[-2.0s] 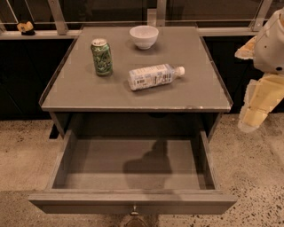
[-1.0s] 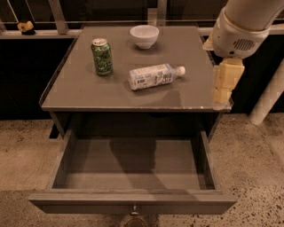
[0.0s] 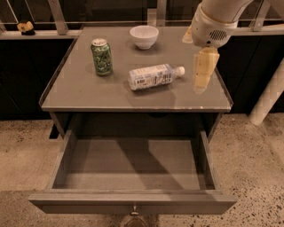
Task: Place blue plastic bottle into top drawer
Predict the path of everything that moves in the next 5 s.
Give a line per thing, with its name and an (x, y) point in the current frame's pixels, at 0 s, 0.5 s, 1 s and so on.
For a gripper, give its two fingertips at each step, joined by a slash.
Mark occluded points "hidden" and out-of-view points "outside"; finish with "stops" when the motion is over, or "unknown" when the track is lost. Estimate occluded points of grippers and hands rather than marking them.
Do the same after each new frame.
plastic bottle with white cap: (154, 76) (154, 76) (154, 76) (154, 76) (154, 76) (154, 76) (154, 76) (153, 74) (155, 73) (158, 71) (158, 75)
robot gripper: (199, 91)/(183, 41) (187, 83)/(166, 39) (172, 78)/(146, 37) (168, 80)/(145, 41) (167, 88)/(146, 52) (165, 92)/(146, 60) (162, 90)/(149, 65) (158, 86)/(151, 65) (159, 83)/(153, 64) (162, 82)/(156, 63) (163, 88)/(157, 66)

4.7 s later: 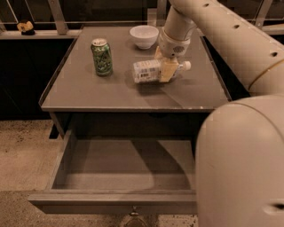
plastic bottle with white cap: (159, 70) (158, 77) (156, 85) (156, 94) (158, 105) (167, 129) (171, 139) (171, 145) (171, 154) (174, 145) (173, 144)
robot gripper: (163, 82)/(158, 62) (163, 91)/(157, 67) (162, 99)/(155, 74) (162, 109)/(155, 83) (163, 121)/(157, 93) (171, 146)/(164, 117) (174, 157)/(168, 127) (173, 163)/(168, 133) (170, 171)/(169, 142) (172, 162)/(172, 134) (172, 159)/(171, 134)

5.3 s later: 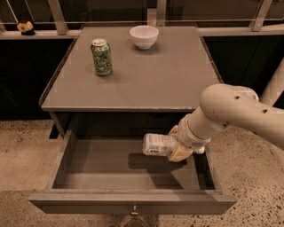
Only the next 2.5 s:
plastic bottle with white cap: (170, 146) (168, 151) (167, 156) (167, 162) (166, 167) (166, 168)
robot gripper: (171, 160)/(169, 137) (169, 165)/(167, 142) (167, 170)/(166, 147) (167, 175)/(166, 153) (166, 180)/(165, 158) (166, 183)/(165, 158)

